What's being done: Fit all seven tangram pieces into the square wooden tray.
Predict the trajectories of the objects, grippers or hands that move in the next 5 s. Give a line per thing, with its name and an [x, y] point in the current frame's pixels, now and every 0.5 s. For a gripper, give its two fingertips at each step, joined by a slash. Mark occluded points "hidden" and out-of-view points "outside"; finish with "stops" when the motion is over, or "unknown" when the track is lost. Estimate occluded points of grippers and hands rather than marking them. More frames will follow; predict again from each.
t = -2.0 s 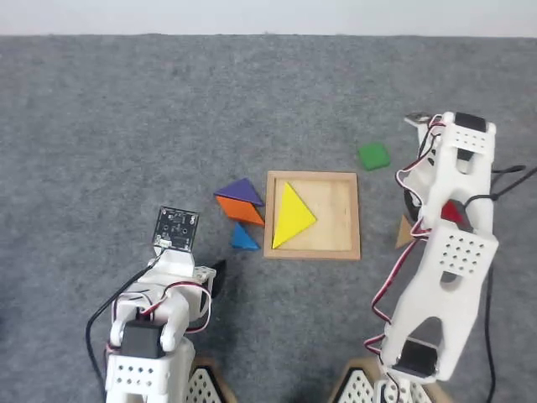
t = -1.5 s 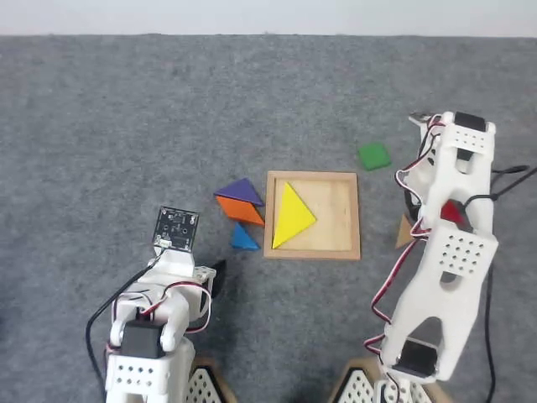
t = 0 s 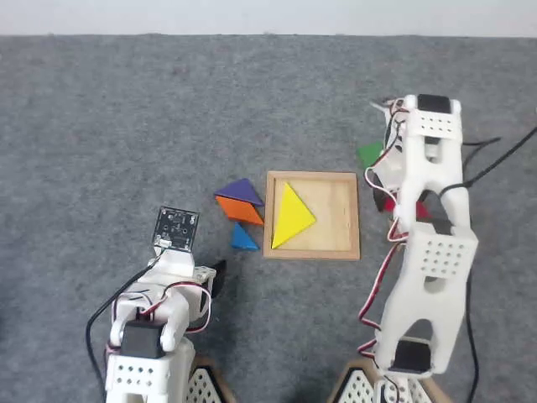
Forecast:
red large triangle: [408, 203] [361, 200] [329, 197] [322, 192] [319, 186] [320, 183] [321, 184] [321, 185] [319, 187] [315, 189] [311, 190]
right gripper: [389, 211]/[421, 192] [347, 209]/[376, 188] [317, 212]/[341, 187] [314, 206]/[334, 181] [311, 198]/[331, 174] [311, 194]/[331, 171] [317, 192]/[337, 171] [328, 188]/[347, 171] [327, 189]/[345, 173] [312, 197]/[331, 180] [306, 203]/[324, 187]

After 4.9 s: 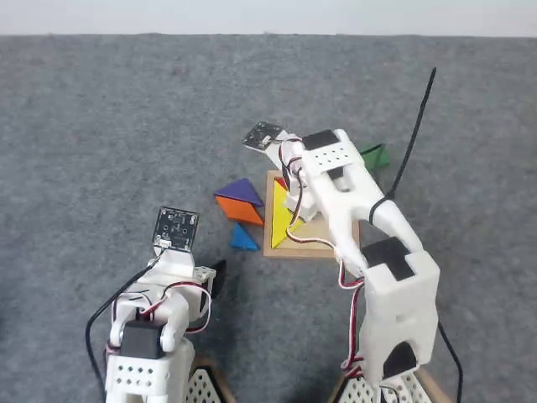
left gripper: [183, 259]/[224, 261] [183, 259]/[224, 261] [183, 259]/[224, 261] [183, 259]/[224, 261] [191, 260]/[231, 265] [221, 262]/[257, 276] [212, 246]/[242, 256] [209, 237]/[235, 247] [211, 232]/[231, 247] [216, 222]/[234, 238] [224, 209]/[241, 224]
right gripper: [306, 205]/[325, 188] [304, 197]/[322, 182] [343, 217]/[362, 202] [374, 237]/[394, 222] [375, 257]/[398, 247] [393, 272]/[417, 265] [393, 274]/[416, 269] [392, 277]/[416, 272] stops

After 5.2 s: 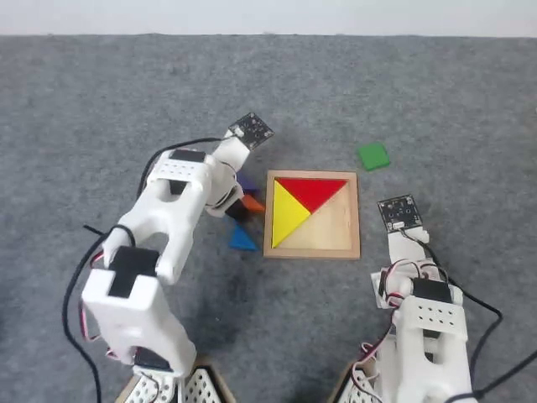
orange parallelogram: [240, 201] [240, 197] [240, 194] [241, 195] [237, 200] [202, 215] [200, 230] [197, 245] stops
purple medium triangle: [237, 182] [228, 174] [222, 170] hidden hidden [222, 170] stops
left gripper: [227, 204]/[244, 218] [199, 212]/[213, 226] [202, 202]/[216, 214] [233, 182]/[254, 193] [229, 196]/[250, 209] [194, 208]/[211, 222] [195, 222]/[214, 237] [197, 235]/[217, 251] [196, 238]/[216, 254] [193, 239]/[213, 255] [191, 239]/[211, 256]

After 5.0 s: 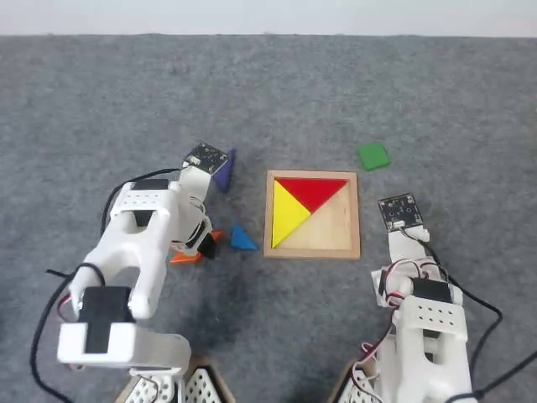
orange parallelogram: [196, 248] [199, 239] [203, 210] [204, 212] [206, 213] [206, 213] [202, 215] [205, 214] [223, 212] [266, 211] [308, 209]
left gripper: [191, 239]/[211, 256] [193, 231]/[211, 247] [195, 202]/[216, 215] [197, 198]/[221, 210] [200, 194]/[227, 204] [194, 197]/[222, 208] [196, 211]/[222, 219] [198, 209]/[221, 218] [216, 206]/[238, 215] [259, 203]/[280, 212] [302, 199]/[323, 208]
right gripper: [391, 279]/[415, 275] [391, 279]/[415, 275] [391, 279]/[415, 275] [391, 279]/[415, 275] [391, 279]/[415, 275] [391, 279]/[415, 275] [391, 279]/[415, 275] [391, 279]/[415, 275] [399, 279]/[423, 276] [419, 279]/[443, 278] [439, 279]/[463, 281]

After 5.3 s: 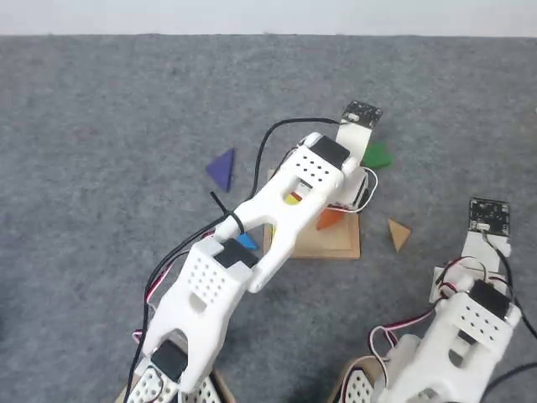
orange parallelogram: [334, 207] [334, 207] [334, 207] [334, 208] [334, 209] [335, 210] hidden hidden [346, 209] hidden hidden
left gripper: [327, 197]/[348, 206] [240, 134]/[269, 134] [123, 123]/[157, 115] [103, 189]/[142, 182] [114, 224]/[154, 218] [114, 224]/[154, 218] [114, 224]/[154, 218] [114, 224]/[155, 218] [115, 225]/[155, 219] [118, 225]/[159, 220] [128, 217]/[168, 214]
right gripper: [451, 280]/[475, 282] [430, 273]/[454, 273] [379, 250]/[401, 245] [344, 231]/[365, 223] [344, 216]/[363, 209] [350, 205]/[370, 199] [340, 213]/[359, 206] [332, 218]/[352, 211] [337, 211]/[357, 203] [343, 218]/[362, 212] [358, 224]/[378, 218]

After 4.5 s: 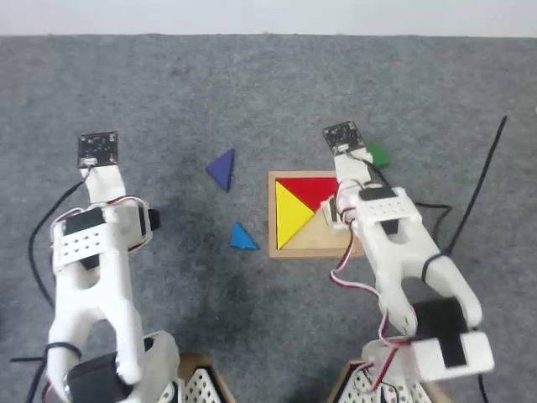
left gripper: [118, 225]/[159, 220] [128, 217]/[168, 214] [138, 209]/[178, 208] [150, 203]/[190, 204] [172, 206]/[211, 211] [193, 209]/[231, 217] [196, 211]/[234, 219] [187, 211]/[226, 216] [182, 211]/[221, 215] stops
right gripper: [343, 218]/[362, 212] [358, 224]/[378, 218] [373, 230]/[394, 225] [385, 235]/[407, 231] [391, 237]/[413, 234] [397, 239]/[420, 236] [400, 237]/[423, 235] [401, 234]/[424, 232] [405, 233]/[428, 231] [390, 227]/[411, 225] [343, 213]/[363, 209]

